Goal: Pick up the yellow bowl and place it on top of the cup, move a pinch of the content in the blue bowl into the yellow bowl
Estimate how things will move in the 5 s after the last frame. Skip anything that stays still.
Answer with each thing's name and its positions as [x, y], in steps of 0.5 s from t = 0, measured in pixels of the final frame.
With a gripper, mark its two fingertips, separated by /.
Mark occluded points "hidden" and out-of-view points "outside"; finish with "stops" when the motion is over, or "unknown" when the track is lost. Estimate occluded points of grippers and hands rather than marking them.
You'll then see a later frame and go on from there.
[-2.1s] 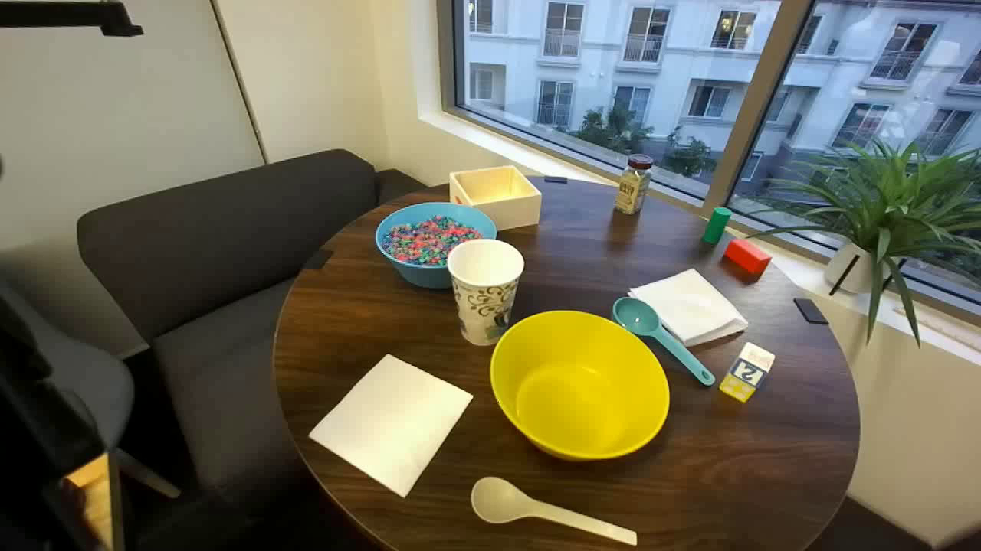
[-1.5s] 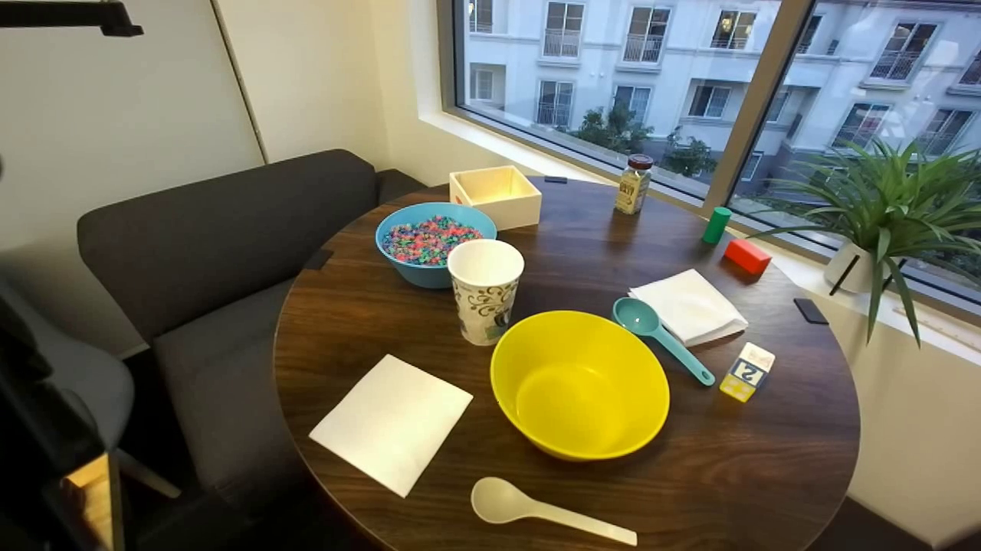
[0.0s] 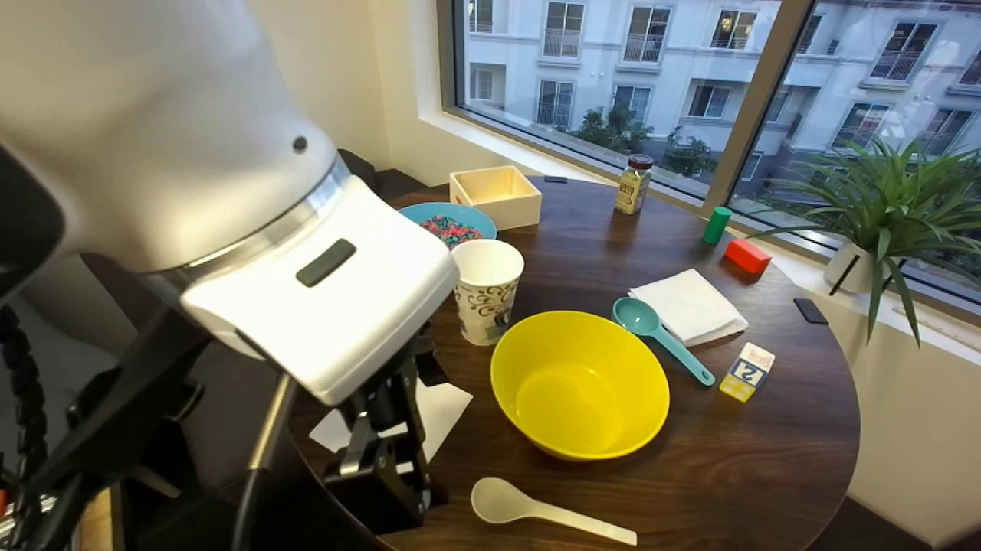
yellow bowl: [579, 386] [579, 386] [579, 386] [579, 386] [579, 386] [579, 386] [591, 384] [613, 364] [623, 314] [632, 264] [589, 197]
gripper: [438, 496]/[438, 386] [442, 529]/[455, 407] outside/[485, 435] [507, 544]/[527, 423] [534, 515]/[548, 409] [554, 479]/[563, 427] [578, 448]/[580, 441] [605, 438]/[606, 432] [621, 407]/[622, 401] [625, 321]/[625, 316] [584, 243]/[584, 238]

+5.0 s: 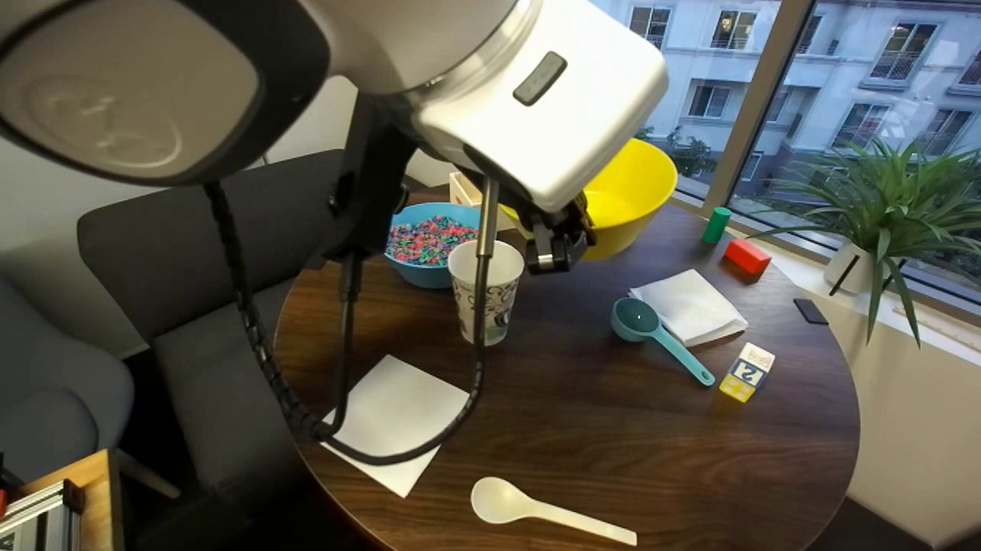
yellow bowl: [589, 197] [534, 194] [504, 211] [497, 220] [489, 228] stops
gripper: [584, 243]/[584, 238] [529, 236]/[529, 231] [504, 252]/[504, 247] [497, 262]/[497, 257] [491, 272]/[491, 268] [489, 275]/[489, 270] [489, 278]/[489, 268] [488, 300]/[487, 242] [484, 276]/[477, 196] [457, 223]/[444, 153] [458, 215]/[444, 146]

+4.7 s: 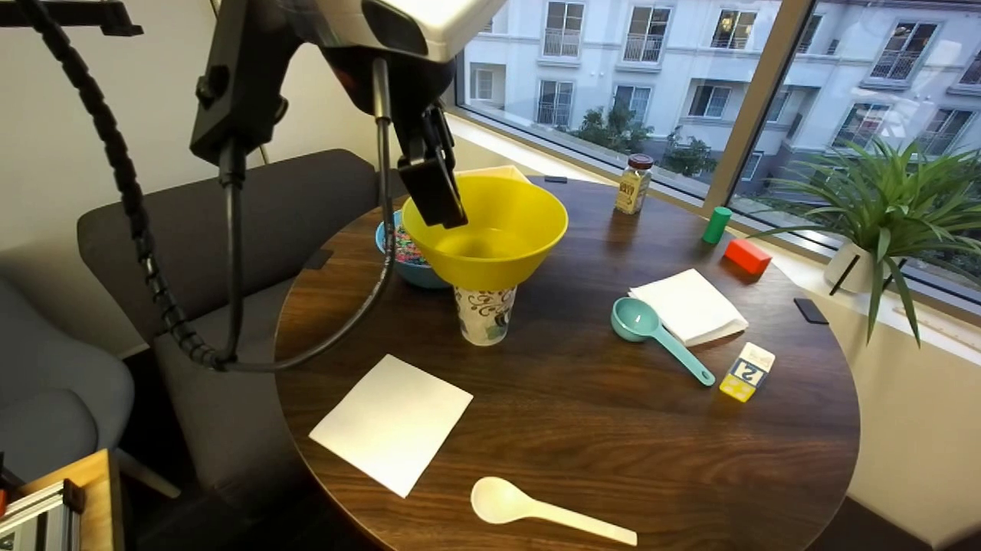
gripper: [457, 223]/[444, 153] [457, 160]/[437, 97] [421, 105]/[400, 53] [392, 131]/[373, 92] [388, 145]/[374, 116] [387, 146]/[374, 118] [380, 159]/[379, 130] [385, 194]/[388, 162] [396, 224]/[399, 192] [405, 247]/[407, 216] [410, 258]/[412, 227]

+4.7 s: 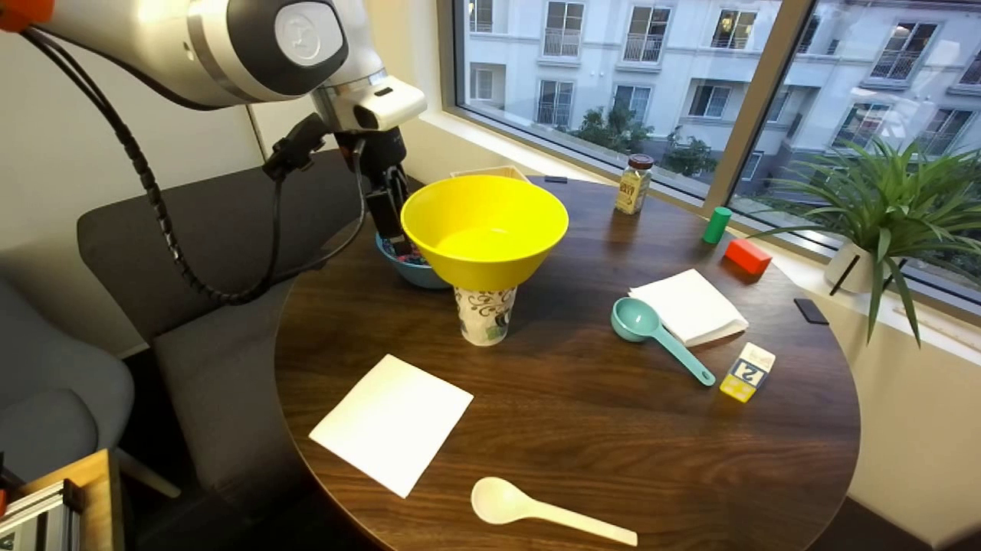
gripper: [407, 252]/[409, 221] [411, 259]/[413, 228] [416, 263]/[417, 232] [422, 263]/[422, 242] [425, 252]/[425, 248] [429, 224]/[428, 220] [430, 188]/[430, 184] [433, 137]/[433, 134] [460, 138]/[461, 135] [472, 180]/[473, 176] [472, 205]/[478, 189]

